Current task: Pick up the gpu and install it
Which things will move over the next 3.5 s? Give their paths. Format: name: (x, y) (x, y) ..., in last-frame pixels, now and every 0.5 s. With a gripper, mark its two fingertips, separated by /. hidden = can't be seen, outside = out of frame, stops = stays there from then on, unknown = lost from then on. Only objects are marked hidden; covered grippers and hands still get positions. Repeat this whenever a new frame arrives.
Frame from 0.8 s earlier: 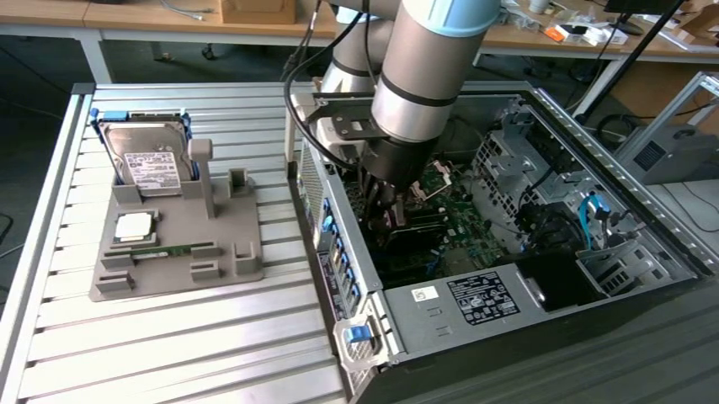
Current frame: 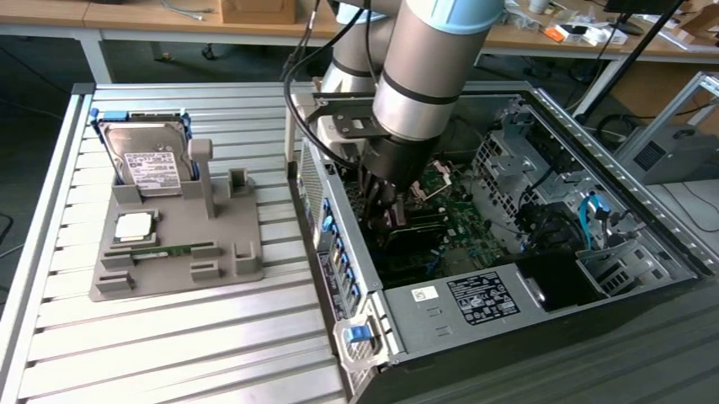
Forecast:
black robot gripper: (370, 231)/(366, 224) (372, 229)/(369, 222) (380, 227)/(376, 220) (396, 224)/(393, 217) (413, 221)/(410, 214) (429, 219)/(425, 213) (444, 217)/(441, 210) (460, 214)/(456, 208)

